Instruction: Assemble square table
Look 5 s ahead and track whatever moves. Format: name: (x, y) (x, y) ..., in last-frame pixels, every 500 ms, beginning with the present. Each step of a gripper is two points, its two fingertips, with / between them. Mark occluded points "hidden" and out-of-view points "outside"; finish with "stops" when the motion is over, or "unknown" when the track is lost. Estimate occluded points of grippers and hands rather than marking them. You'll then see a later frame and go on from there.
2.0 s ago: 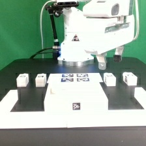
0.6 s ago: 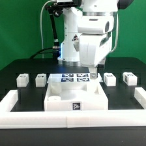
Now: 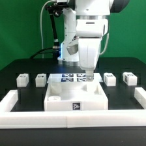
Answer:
white square tabletop: (76, 97) (76, 97) (76, 97) (76, 97) (76, 97) (74, 97) (79, 98) (86, 98) (92, 99) (99, 99) (110, 101)
gripper: (90, 80)/(91, 73) (85, 81)/(85, 74) (83, 83)/(82, 75) (77, 88)/(77, 80) (77, 92)/(77, 83) (77, 88)/(77, 86) (77, 88)/(77, 87) (83, 88)/(83, 88) (96, 89)/(96, 89) (100, 91)/(100, 90) (110, 92)/(110, 91)

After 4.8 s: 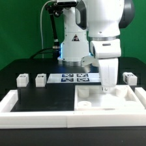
white square tabletop: (108, 100) (114, 101) stops
gripper: (106, 91)/(106, 90) (110, 92)/(110, 91) (111, 94)/(109, 89) (111, 96)/(108, 88) (113, 85)/(114, 77) (121, 77)/(127, 71) (120, 76)/(130, 71) (121, 74)/(139, 71) (123, 74)/(143, 72) (123, 74)/(143, 73) (121, 73)/(141, 72)

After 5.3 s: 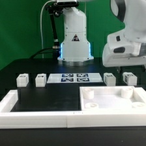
white table leg with tags: (130, 79) (130, 79) (130, 79) (130, 79) (130, 79) (130, 77) (129, 67) (129, 60) (129, 57) (129, 57) (128, 58)
gripper: (122, 72)/(141, 72) (121, 73)/(140, 71) (122, 75)/(141, 74) (122, 77)/(140, 76) (127, 77)/(135, 77) (127, 77)/(135, 77) (123, 61)/(132, 60) (125, 62)/(134, 62) (124, 53)/(134, 52) (122, 58)/(132, 56) (121, 56)/(132, 54)

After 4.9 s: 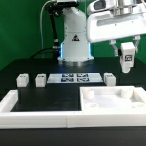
white table leg with tags: (127, 57) (128, 62) (135, 66) (136, 70) (139, 74) (138, 77) (140, 86) (140, 88) (141, 91) stops
gripper: (121, 56)/(132, 54) (122, 60)/(133, 59) (128, 65)/(139, 63) (129, 69)/(140, 67) (132, 72)/(142, 70) (131, 75)/(143, 73) (133, 83)/(144, 82) (132, 88)/(143, 86) (133, 88)/(144, 87) (127, 89)/outside (127, 86)/outside

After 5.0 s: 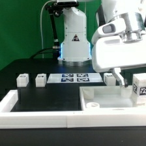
gripper: (127, 86)/outside (128, 80)/outside (127, 83)/outside (127, 82)/outside (123, 84)/outside (124, 84)/outside (125, 87)/outside (132, 86)/outside (134, 85)/outside (132, 84)/(145, 84) (133, 83)/(144, 85)

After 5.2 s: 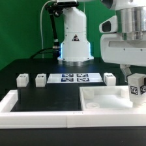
gripper: (132, 83)/(145, 85) (126, 83)/outside (126, 84)/outside (126, 85)/outside (128, 85)/outside (134, 84)/(145, 82) (134, 84)/outside (133, 84)/(145, 85) (133, 84)/(143, 86) (132, 83)/outside (129, 83)/outside

